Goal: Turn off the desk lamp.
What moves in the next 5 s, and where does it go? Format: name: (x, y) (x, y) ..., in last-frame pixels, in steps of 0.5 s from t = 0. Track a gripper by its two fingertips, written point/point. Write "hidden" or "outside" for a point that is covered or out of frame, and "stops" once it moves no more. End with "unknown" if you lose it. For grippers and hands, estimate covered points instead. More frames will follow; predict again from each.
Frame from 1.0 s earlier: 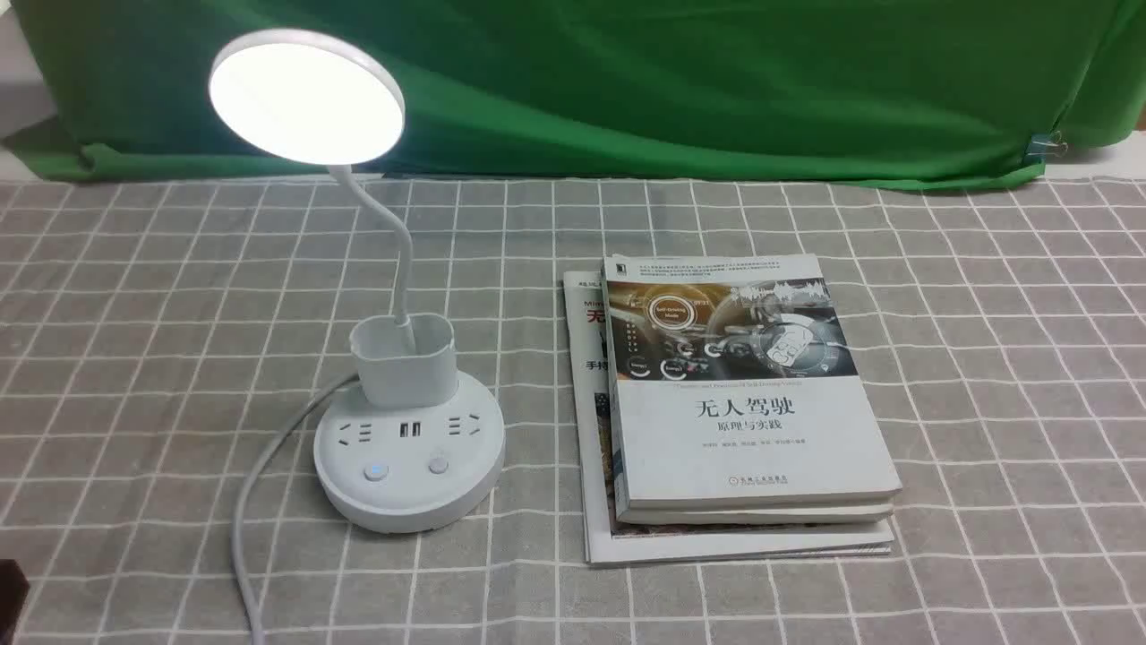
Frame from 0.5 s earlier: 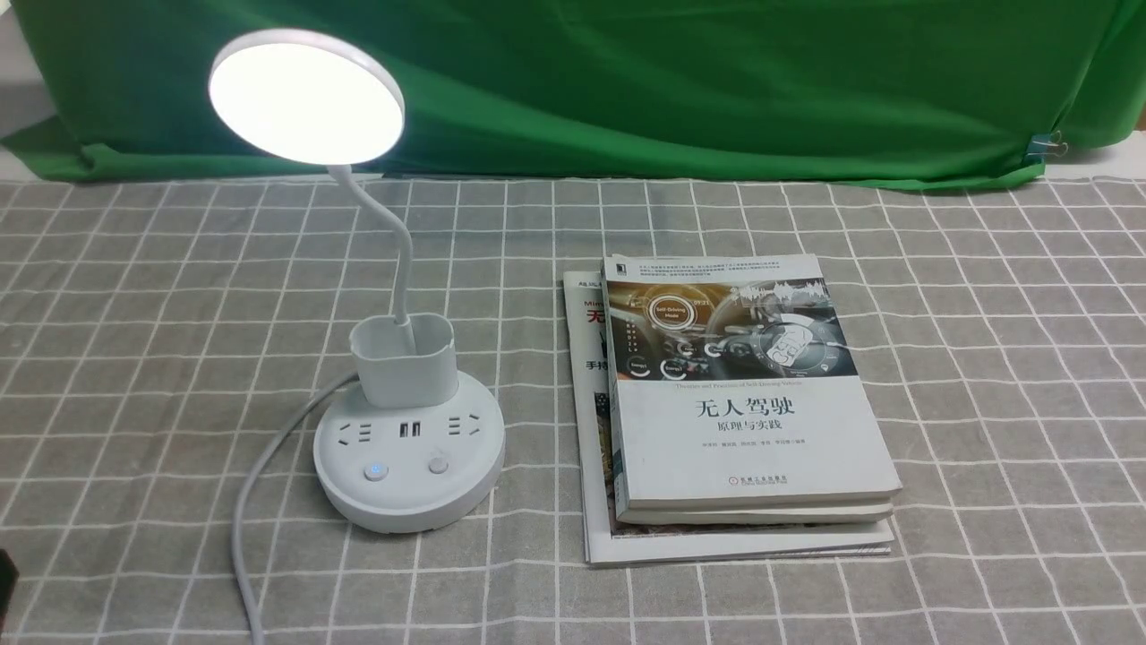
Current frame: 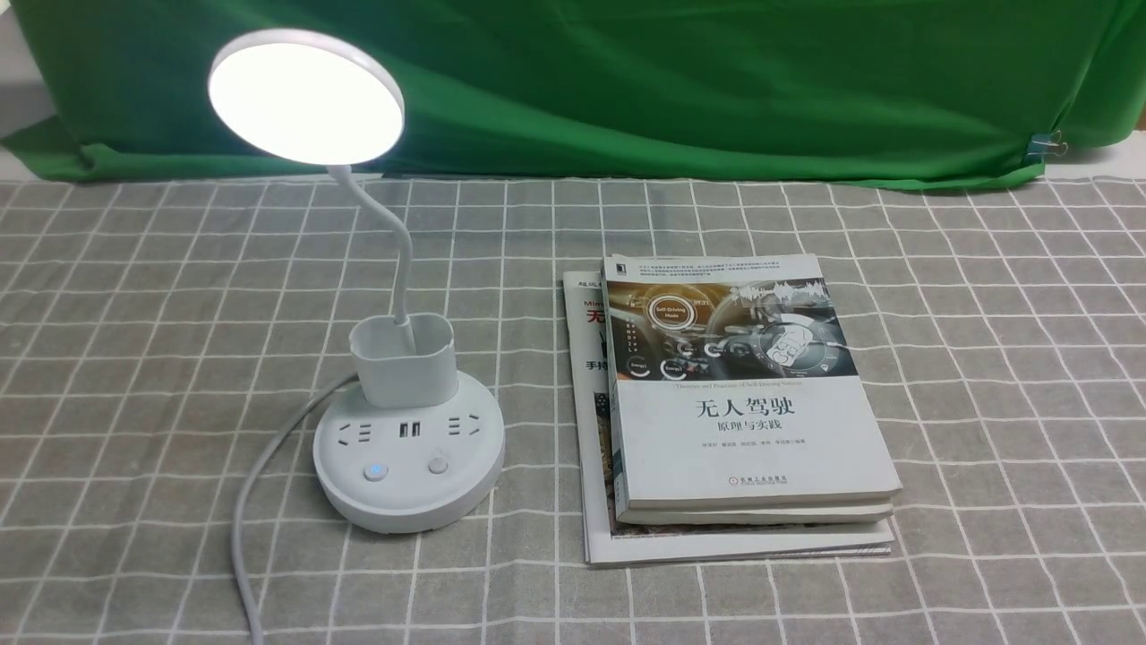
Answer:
robot's left gripper: outside outside (200, 507)/(201, 507) (379, 508)/(379, 508) (474, 463)/(474, 463) (446, 451)/(446, 451) (457, 467)/(457, 467) (455, 444)/(455, 444) (462, 462)/(462, 462) (460, 443)/(460, 443) (458, 463)/(458, 463)

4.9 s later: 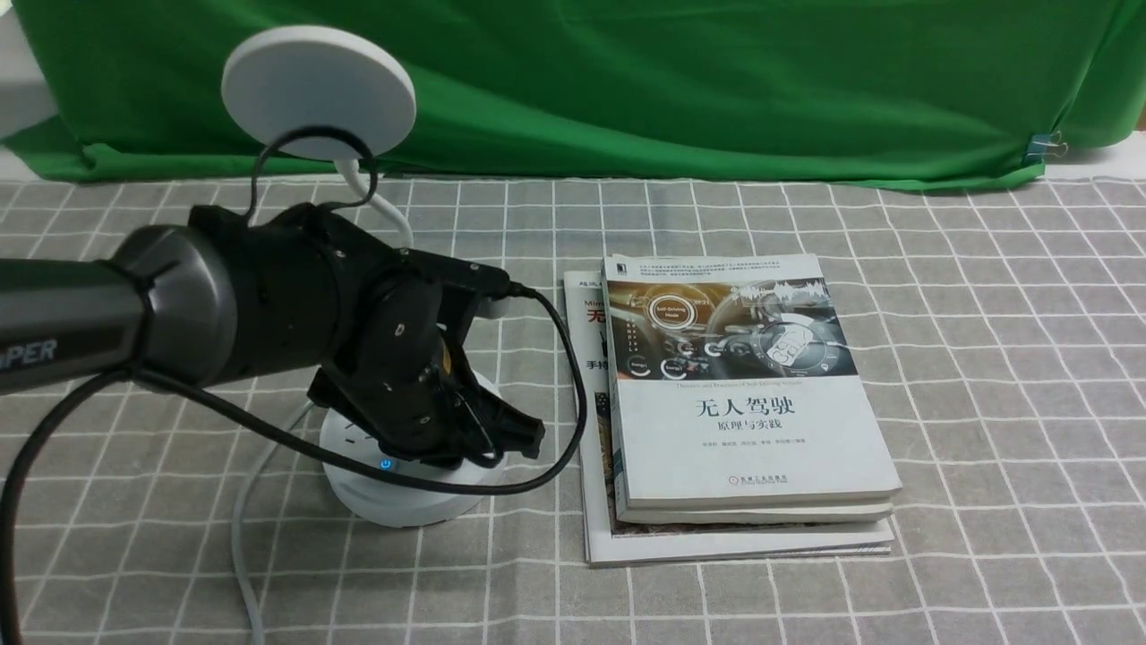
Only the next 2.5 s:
robot's left gripper: (459, 466)/(459, 466) (448, 431)/(448, 431) (356, 478)/(356, 478) (286, 592)/(286, 592) (179, 504)/(179, 504) outside

